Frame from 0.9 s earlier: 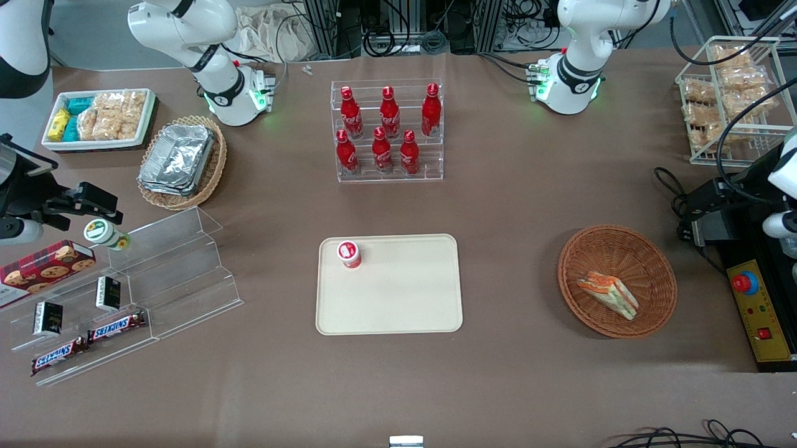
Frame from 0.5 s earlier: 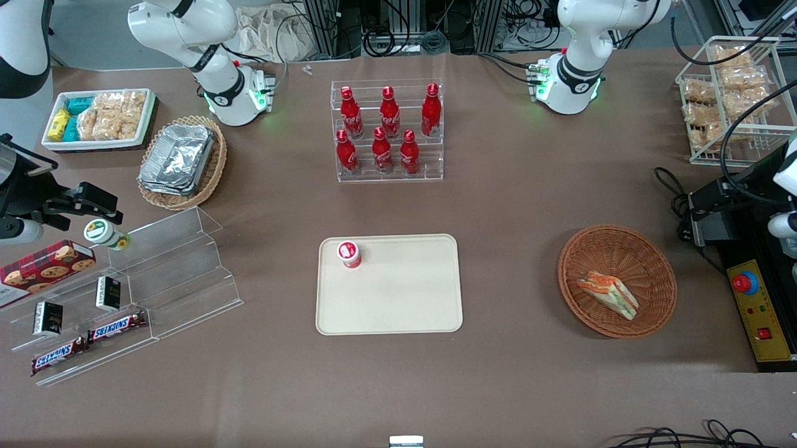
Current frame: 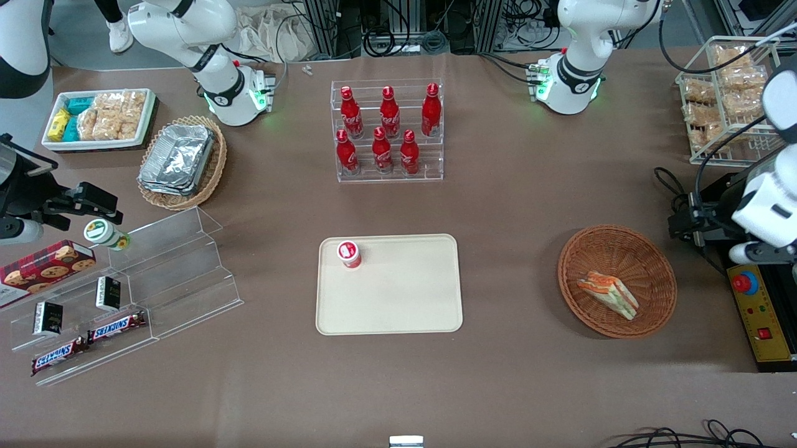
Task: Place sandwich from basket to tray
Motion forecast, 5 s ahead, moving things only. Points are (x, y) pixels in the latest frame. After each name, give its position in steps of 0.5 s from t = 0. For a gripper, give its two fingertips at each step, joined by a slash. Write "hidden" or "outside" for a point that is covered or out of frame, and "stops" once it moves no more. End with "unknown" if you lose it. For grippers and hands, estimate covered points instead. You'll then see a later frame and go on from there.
wrapped triangular sandwich: (609, 294) (609, 294) (609, 294) (609, 294) (610, 278) (611, 259) (613, 240) (562, 249) (503, 262) (457, 272) (445, 274)
gripper: (670, 236)/(717, 234) (646, 272)/(681, 258) (611, 305)/(636, 284) (603, 304)/(627, 282) (604, 297)/(616, 285) (617, 282)/(621, 278) (621, 236)/(626, 232) (548, 222)/(555, 220) (472, 243)/(478, 244) (447, 262)/(453, 263) (441, 264)/(446, 265)

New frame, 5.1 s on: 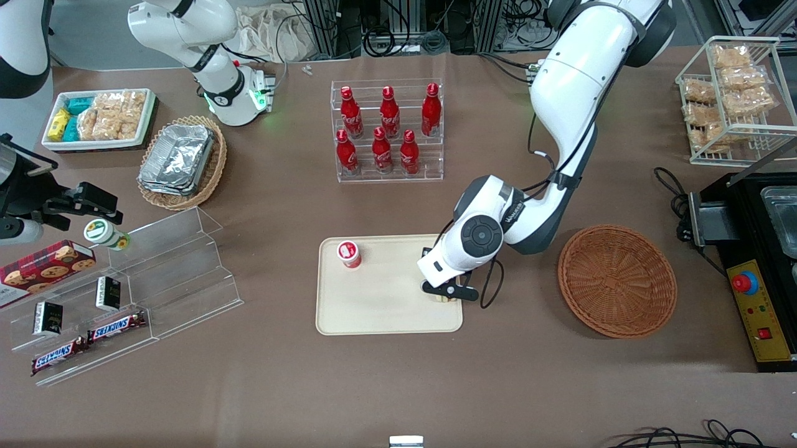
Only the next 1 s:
gripper: (439, 263)/(446, 265) (431, 254)/(461, 259) (502, 218)/(543, 225)

